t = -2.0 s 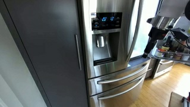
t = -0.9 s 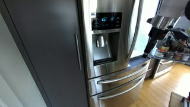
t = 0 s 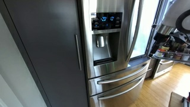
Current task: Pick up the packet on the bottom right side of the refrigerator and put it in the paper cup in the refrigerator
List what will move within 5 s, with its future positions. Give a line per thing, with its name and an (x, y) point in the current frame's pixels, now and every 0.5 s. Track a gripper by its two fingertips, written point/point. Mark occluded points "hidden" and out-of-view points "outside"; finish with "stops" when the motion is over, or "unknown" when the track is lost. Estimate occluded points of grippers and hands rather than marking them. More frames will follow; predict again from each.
gripper: (152, 51)/(150, 56) (157, 50)/(156, 56) (157, 50)/(155, 56) (156, 46)/(154, 52) (152, 46)/(150, 52) (150, 47)/(148, 53) (143, 48)/(141, 53) (140, 48)/(138, 53) (140, 48)/(138, 53) (136, 48)/(136, 53) (132, 49)/(134, 54)

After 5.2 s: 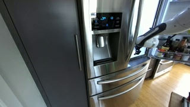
gripper: (132, 49)/(135, 54) (129, 50)/(132, 55) (127, 49)/(130, 55) (126, 51)/(128, 56) (126, 53)/(126, 54) (125, 52)/(126, 54) (123, 51)/(125, 55) (123, 52)/(124, 55) (123, 52)/(124, 53) (124, 48)/(124, 48) (124, 46)/(124, 46)

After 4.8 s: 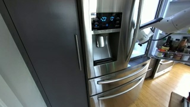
gripper: (124, 46)/(124, 46) (123, 42)/(123, 43) (122, 33)/(122, 34) (123, 26)/(123, 26) (123, 24)/(123, 25) (123, 22)/(122, 23) (123, 21)/(123, 22) (122, 21)/(122, 21) (121, 20)/(121, 20) (121, 21)/(121, 21) (121, 22)/(120, 22)

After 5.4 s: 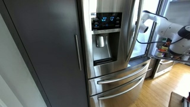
gripper: (121, 23)/(120, 23) (121, 24)/(120, 24) (121, 25)/(120, 25) (121, 26)/(121, 27) (122, 26)/(120, 27) (123, 25)/(119, 28) (125, 23)/(120, 27) (126, 23)/(121, 27) (127, 25)/(123, 29) (128, 25)/(124, 30) (130, 29)/(126, 34)

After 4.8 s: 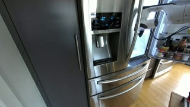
gripper: (129, 27)/(126, 33) (131, 30)/(129, 36) (134, 33)/(132, 39) (134, 33)/(132, 39) (134, 33)/(132, 39) (136, 35)/(135, 42) (145, 33)/(144, 40) (147, 33)/(148, 40) (147, 25)/(148, 33) (150, 19)/(151, 28) (158, 15)/(159, 25)

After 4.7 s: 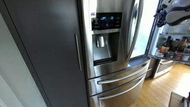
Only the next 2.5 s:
gripper: (154, 17)/(155, 26) (161, 15)/(161, 25) (162, 17)/(162, 26) (164, 17)/(162, 27) (163, 18)/(158, 26) (163, 20)/(156, 27)

